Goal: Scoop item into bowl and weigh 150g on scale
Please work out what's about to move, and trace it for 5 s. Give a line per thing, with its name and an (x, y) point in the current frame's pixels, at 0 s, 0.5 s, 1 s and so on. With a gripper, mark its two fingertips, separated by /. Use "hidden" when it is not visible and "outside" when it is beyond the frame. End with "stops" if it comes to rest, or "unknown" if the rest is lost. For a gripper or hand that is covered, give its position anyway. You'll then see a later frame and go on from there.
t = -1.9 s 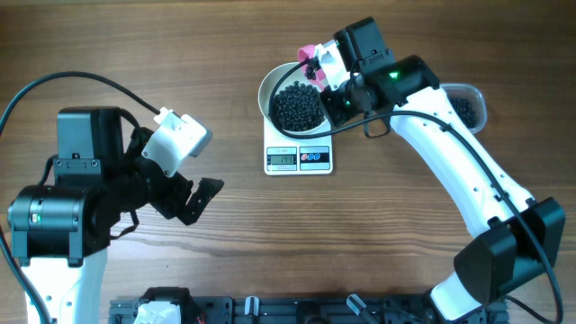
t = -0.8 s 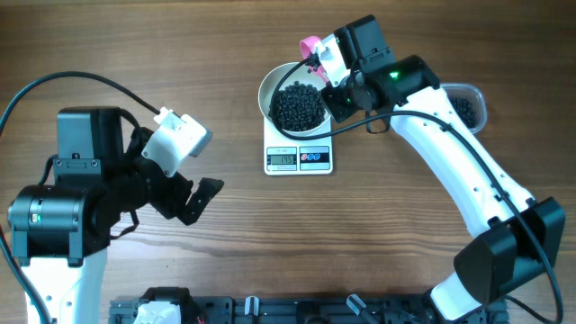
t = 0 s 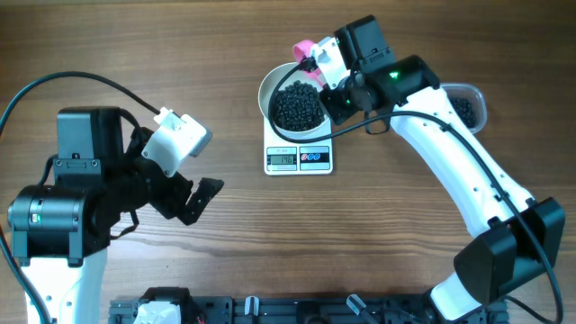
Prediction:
pink measuring scoop: (314, 71) (313, 74) (315, 76) (315, 77) (317, 76) (319, 74) (320, 76) (318, 72) (315, 71) (312, 66) (311, 50)
robot's right gripper: (328, 97)/(329, 97) (327, 102)/(327, 101) (330, 103)/(330, 103) (329, 104)/(329, 104) (331, 103)/(331, 103) (332, 100)/(332, 100) (336, 102)/(336, 102) (336, 102)/(336, 101) (331, 97)/(331, 97) (320, 101)/(320, 101) (315, 83)/(316, 83)

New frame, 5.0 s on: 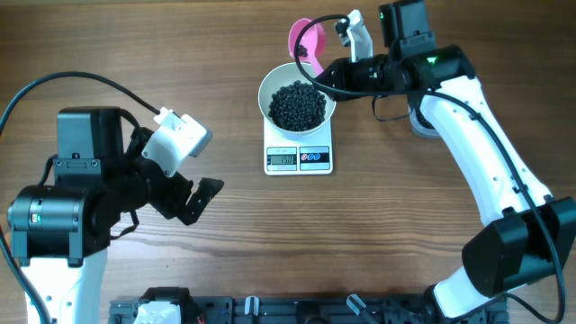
pink measuring scoop: (311, 50) (311, 44) (311, 41) (352, 30) (403, 47) (444, 81) (472, 94) (470, 95) (468, 95) (477, 87) (490, 131)
robot's right gripper: (315, 83)/(316, 83) (313, 78)/(313, 78) (313, 76)/(313, 76) (350, 60)/(351, 60) (402, 77)/(402, 77) (442, 110)/(442, 110) (475, 128)/(476, 128) (472, 125)/(473, 125) (476, 125)/(476, 125) (471, 123)/(472, 123) (466, 162)/(466, 162)

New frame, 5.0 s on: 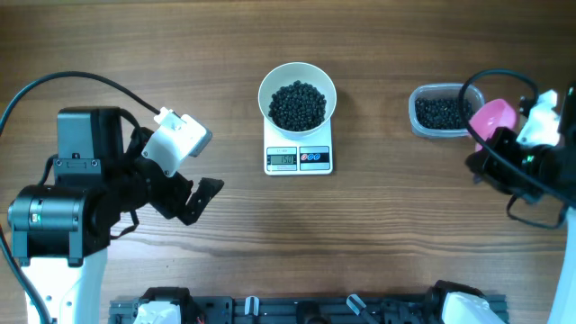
pink measuring scoop: (490, 131) (417, 158) (407, 167) (397, 176) (394, 180) stops
robot's right gripper: (466, 162)/(466, 162) (404, 179)/(404, 180) (389, 193)/(389, 193) (388, 184)/(393, 192) (387, 176)/(401, 199) (396, 170)/(414, 199) (425, 124)/(445, 143) (435, 124)/(424, 161) (427, 116)/(426, 144) (424, 152)/(446, 159) (430, 168)/(467, 165)

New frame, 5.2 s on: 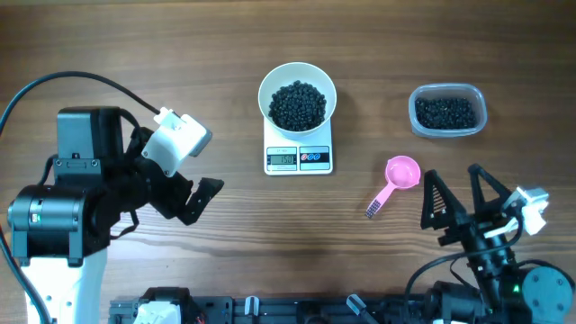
robot's right gripper: (430, 172)/(473, 165) (441, 169)/(491, 161) (430, 163)/(480, 154) (425, 162)/(473, 154) (430, 160)/(479, 155) (428, 157)/(476, 153) (418, 161)/(464, 159) (413, 165)/(458, 164) stops

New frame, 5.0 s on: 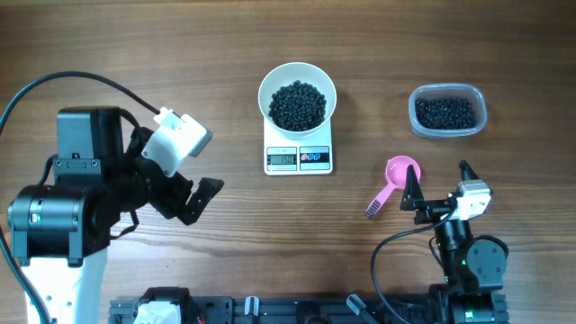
robot's left gripper: (180, 148)/(221, 184) (180, 149)/(221, 185) (169, 167)/(217, 187) (149, 174)/(207, 192) (159, 180)/(211, 191) (156, 190)/(206, 194) (159, 186)/(207, 190) (164, 174)/(210, 177) stops

